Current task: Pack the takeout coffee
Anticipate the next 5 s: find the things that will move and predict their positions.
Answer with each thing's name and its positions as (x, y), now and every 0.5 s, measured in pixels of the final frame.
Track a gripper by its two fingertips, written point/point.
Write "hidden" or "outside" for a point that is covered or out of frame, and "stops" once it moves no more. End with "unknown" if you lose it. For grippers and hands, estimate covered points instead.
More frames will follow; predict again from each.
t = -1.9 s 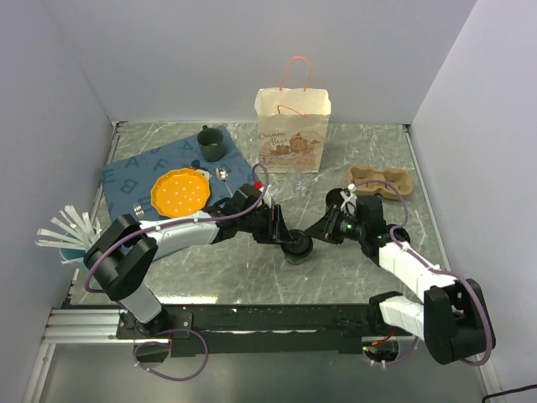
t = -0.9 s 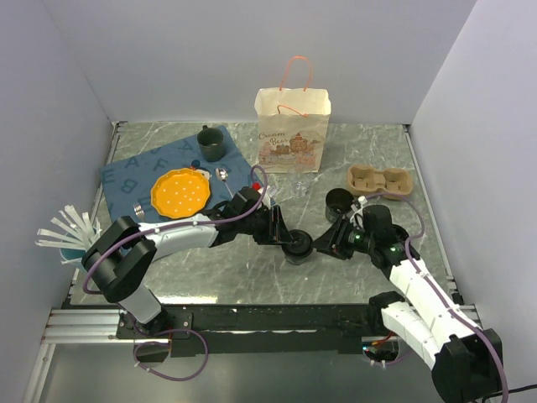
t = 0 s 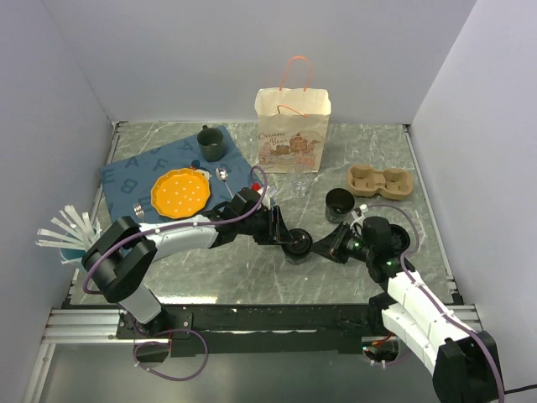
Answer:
robot's left gripper: (282, 247)/(291, 246) (283, 247)/(292, 246) (283, 247)/(292, 246) (284, 246)/(293, 245) (284, 246)/(293, 245) (284, 246)/(293, 245) (284, 246)/(293, 245) (281, 246)/(292, 245) (271, 246)/(286, 247) (275, 242)/(291, 242) (271, 238)/(290, 240)
robot's right gripper: (310, 248)/(311, 249) (315, 244)/(318, 248) (315, 236)/(319, 239) (313, 232)/(317, 235) (312, 233)/(316, 236) (312, 235)/(313, 236) (312, 235)/(312, 236) (312, 229)/(318, 232) (314, 235)/(321, 238) (315, 236)/(322, 240) (318, 232)/(325, 235)

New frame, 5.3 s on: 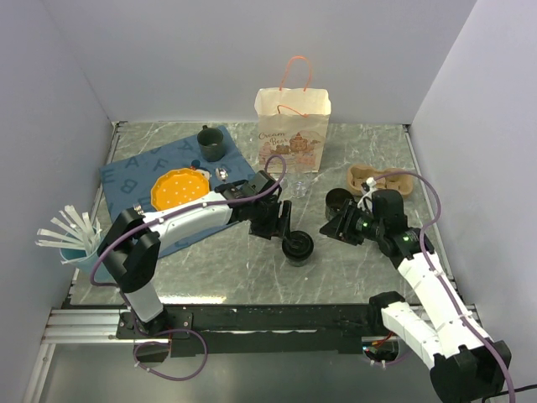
dark coffee cup with black lid: (298, 249) (298, 250) (298, 250) (298, 250) (298, 250) (312, 246) (336, 241) stops
robot's left gripper: (271, 238)/(290, 240) (252, 216)/(277, 217) (220, 244)/(246, 241) (217, 242)/(243, 238) (215, 240)/(241, 237) (212, 238)/(239, 235) (210, 236)/(237, 233) (209, 234)/(236, 231) (213, 217)/(240, 212) (208, 216)/(236, 209) (206, 219)/(234, 211)
robot's right gripper: (321, 230)/(328, 233) (305, 224)/(325, 228) (284, 234)/(310, 230) (284, 244)/(310, 237) (287, 248)/(309, 243) (303, 240)/(326, 239) (339, 236)/(358, 241) (338, 228)/(360, 234) (330, 143)/(353, 149) (328, 103)/(347, 114) (316, 111)/(327, 128)

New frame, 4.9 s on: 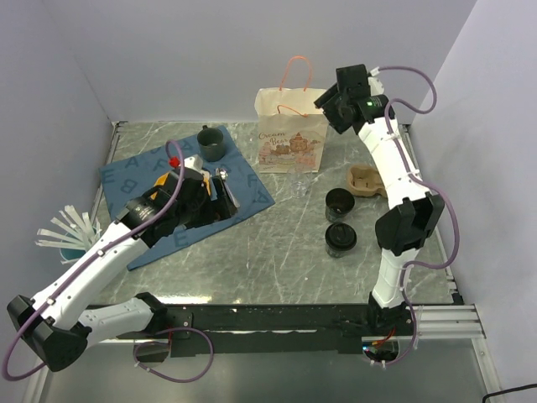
paper bag with orange handles: (293, 130) (293, 135) (287, 135) (280, 122) (266, 135) (258, 177) (258, 240) (256, 244) (259, 240) (260, 225) (260, 228)
robot's left gripper: (207, 218)/(235, 210) (203, 220)/(231, 213) (201, 217)/(230, 212) (193, 203)/(223, 196) (166, 167)/(198, 156) (142, 149)/(178, 141) (202, 190)/(227, 197) (220, 190)/(239, 201) (231, 197)/(234, 199) (222, 198)/(224, 198) (199, 199)/(227, 198)
robot's right gripper: (318, 107)/(331, 123) (314, 119)/(317, 126) (313, 113)/(313, 113) (301, 92)/(301, 92) (289, 91)/(289, 91) (275, 141)/(275, 141) (260, 199)/(260, 199) (259, 203)/(259, 203) (272, 182)/(280, 186) (338, 143)/(353, 149) (385, 154)/(401, 161)

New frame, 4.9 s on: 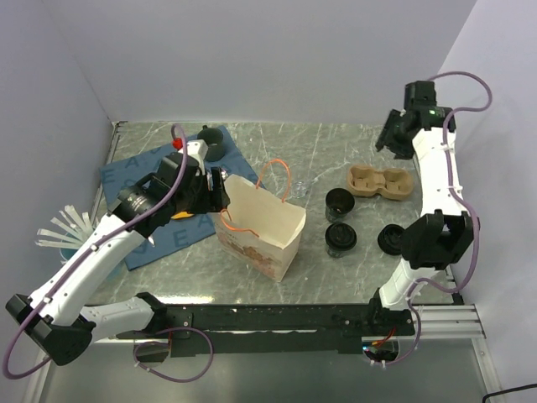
robot's left gripper: (203, 201)/(228, 200) (190, 195)/(221, 191) (183, 192)/(216, 187) stops
robot's right gripper: (379, 151)/(395, 157) (386, 164)/(399, 174) (376, 169)/(395, 174) (373, 175)/(389, 178) stops

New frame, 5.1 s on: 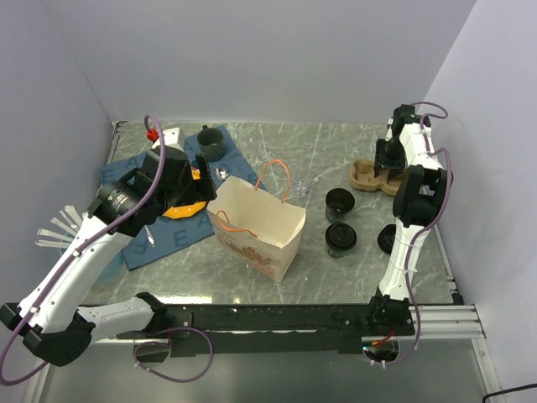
paper bag with orange handles: (258, 228) (258, 228) (258, 228) (258, 228) (258, 228) (258, 228) (258, 228) (258, 228) (258, 229) (264, 238) (264, 239)
brown pulp cup carrier: (381, 176) (381, 175) (381, 175) (381, 175) (381, 175) (381, 173) (382, 167) (370, 149) (329, 138) (281, 168) (274, 166)
robot's left gripper: (181, 191)/(214, 186) (181, 191)/(214, 186) (183, 193)/(215, 187) (182, 194)/(214, 187) (183, 196)/(215, 189) (183, 196)/(215, 189) (183, 195)/(215, 189) (197, 190)/(224, 188) (218, 197)/(219, 197) (224, 212)/(229, 210) (206, 204)/(227, 200)
robot's right gripper: (376, 177)/(388, 179) (376, 174)/(389, 176) (376, 174)/(390, 176) (376, 173)/(389, 175) (376, 174)/(388, 176) (378, 171)/(388, 173) (380, 165)/(390, 167) (381, 140)/(391, 144) (332, 132)/(342, 137) (287, 167)/(294, 173) (280, 163)/(286, 170)

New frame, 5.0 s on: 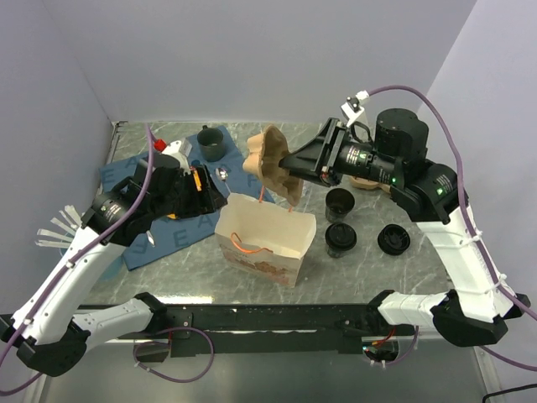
paper bag with orange handles: (264, 239) (264, 239) (264, 239) (264, 239) (265, 239) (265, 239) (266, 240) (274, 242) stops
brown pulp cup carrier: (274, 165) (255, 186) (257, 202) (266, 214) (265, 215) (261, 214) (265, 223) (273, 228) (275, 234) (275, 241) (274, 249)
robot's left gripper: (204, 205)/(225, 200) (196, 212)/(219, 208) (196, 222)/(217, 219) (183, 222)/(206, 218) (177, 222)/(201, 218) (175, 221)/(200, 217) (178, 221)/(202, 217) (182, 223)/(205, 220) (194, 221)/(214, 220) stops
robot's right gripper: (280, 162)/(287, 169) (260, 182)/(267, 187) (260, 201)/(270, 208) (267, 211)/(278, 218) (262, 211)/(274, 217) (257, 206)/(269, 213) (265, 220)/(276, 228) (270, 222)/(282, 229) (271, 230)/(283, 237) (270, 230)/(286, 241) (260, 211)/(278, 221)

